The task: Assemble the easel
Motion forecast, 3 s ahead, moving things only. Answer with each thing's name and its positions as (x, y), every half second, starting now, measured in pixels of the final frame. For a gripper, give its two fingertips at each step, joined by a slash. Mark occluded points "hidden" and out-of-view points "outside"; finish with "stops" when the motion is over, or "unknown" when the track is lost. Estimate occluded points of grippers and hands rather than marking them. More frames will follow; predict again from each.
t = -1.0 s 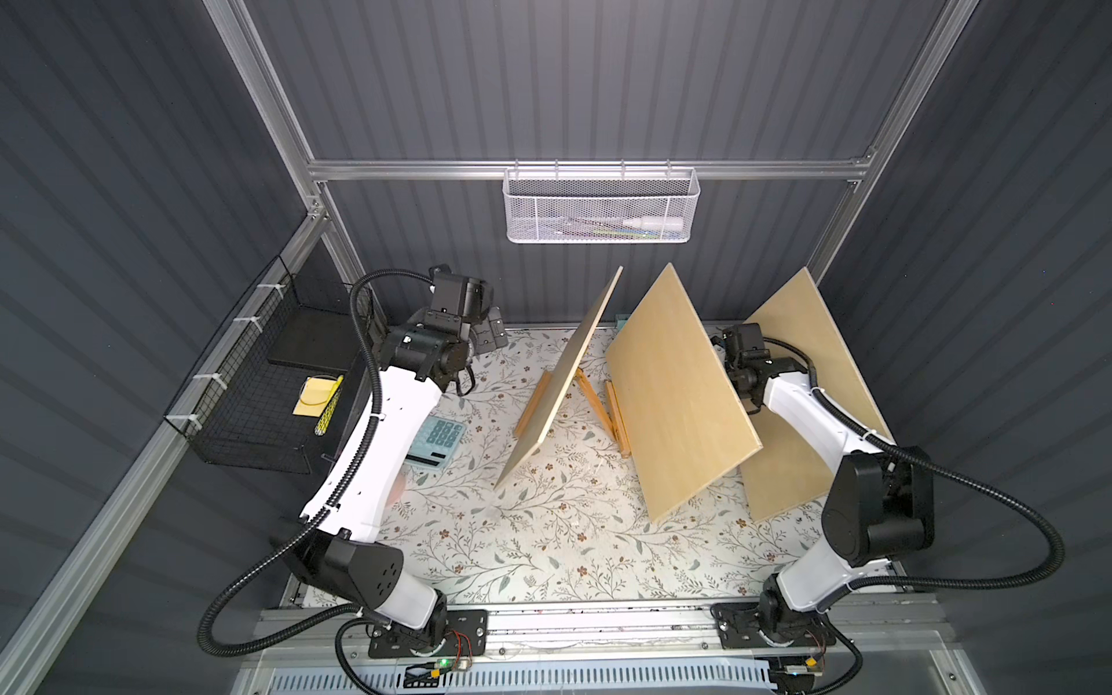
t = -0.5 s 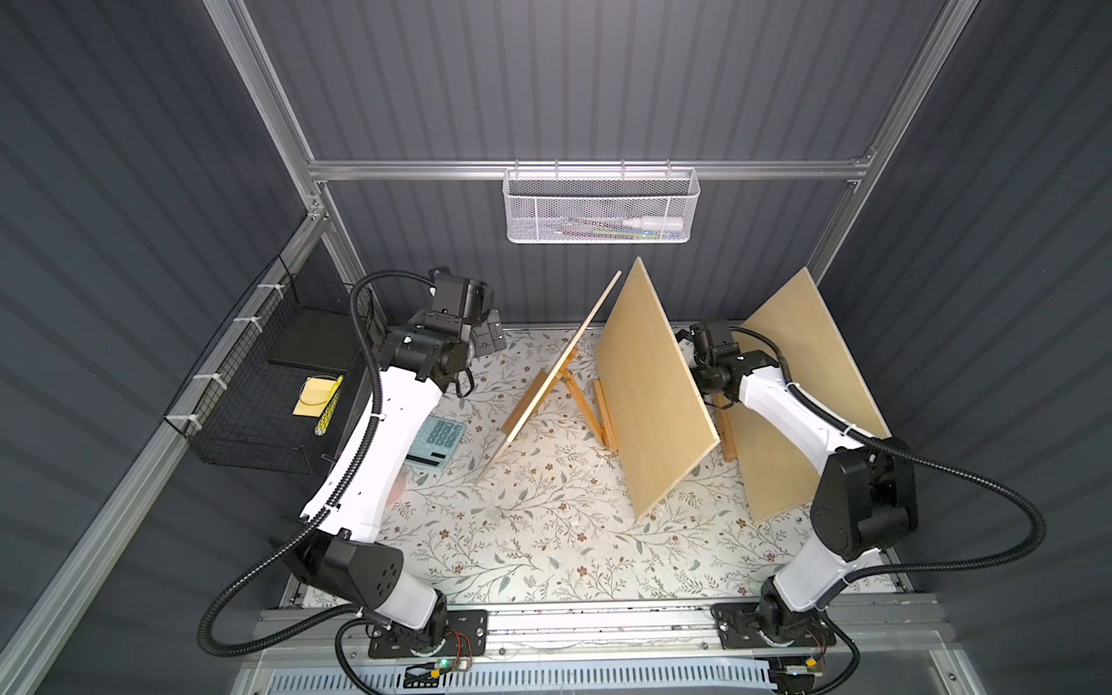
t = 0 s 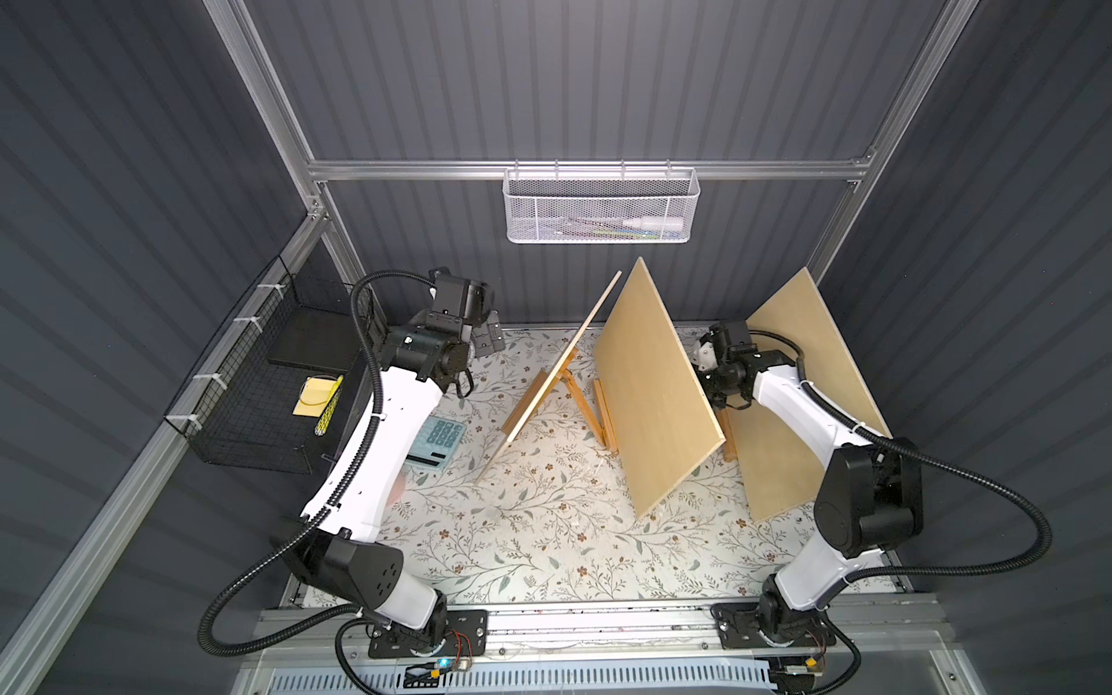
robot's left gripper: (437, 341)/(487, 329) (404, 357)/(454, 345) (383, 398)/(426, 380) (384, 419)/(426, 405) (394, 429)/(436, 416) (398, 433)/(439, 420) (407, 430)/(448, 418)
robot's right gripper: (671, 392)/(681, 396) (666, 382)/(702, 393) (659, 391)/(696, 387) (687, 381)/(727, 376) (689, 408)/(726, 401) (688, 419)/(724, 410) (697, 420)/(734, 415)

